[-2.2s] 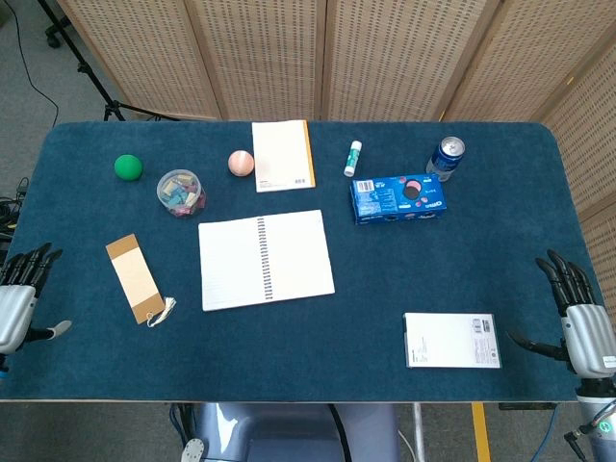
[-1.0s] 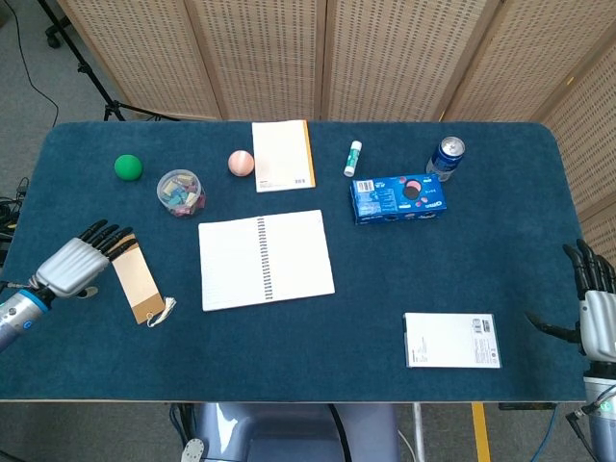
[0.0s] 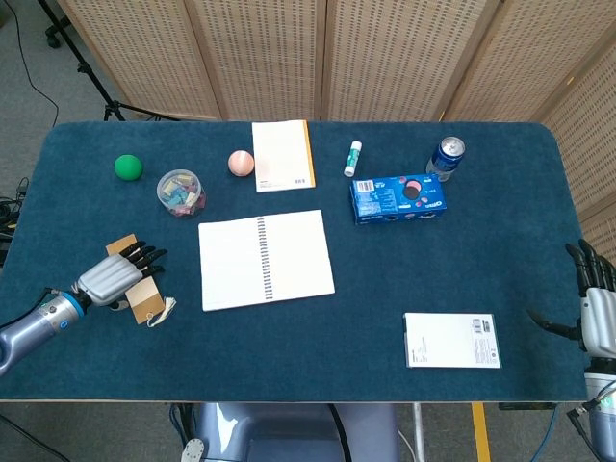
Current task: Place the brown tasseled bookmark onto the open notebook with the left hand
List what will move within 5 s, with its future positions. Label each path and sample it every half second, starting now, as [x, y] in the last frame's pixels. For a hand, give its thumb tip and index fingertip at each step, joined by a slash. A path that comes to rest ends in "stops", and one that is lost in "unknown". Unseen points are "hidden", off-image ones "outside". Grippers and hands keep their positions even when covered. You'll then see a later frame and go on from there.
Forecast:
brown tasseled bookmark: [137, 280] [137, 280] [136, 281] [136, 277] [149, 259] [198, 232] [259, 234] [311, 258] [295, 261] [286, 266] [285, 259]
left hand: [128, 304]/[162, 269] [129, 304]/[158, 276] [128, 305]/[155, 278] [128, 300]/[154, 275] [140, 282]/[167, 260] [190, 257]/[217, 238] [250, 257]/[279, 242] [300, 277]/[332, 266] [287, 276]/[316, 264] [278, 280]/[306, 268] [278, 274]/[306, 261]
right hand: [528, 311]/[566, 244] [526, 313]/[563, 246] [524, 314]/[561, 247] [524, 314]/[560, 248] [524, 313]/[560, 248] [529, 311]/[567, 246] [536, 309]/[577, 245] stops

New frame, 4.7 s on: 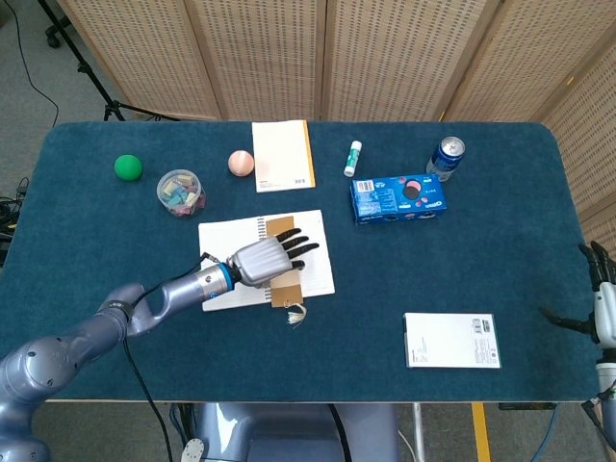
left hand: [276, 278]/[304, 266] [278, 273]/[306, 260] [278, 272]/[306, 259] [278, 272]/[307, 258] [277, 277]/[314, 256] [283, 286]/[321, 263] [281, 303]/[317, 280] [277, 321]/[311, 297] [271, 327]/[306, 304] [267, 329]/[302, 307] [264, 328]/[300, 307]

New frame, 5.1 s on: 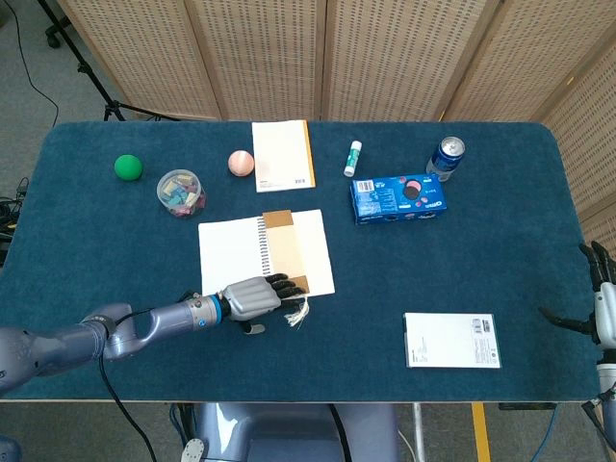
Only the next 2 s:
left hand: [264, 328]/[299, 307] [262, 330]/[297, 309] [262, 328]/[297, 306] [249, 315]/[287, 284] [191, 292]/[209, 233]

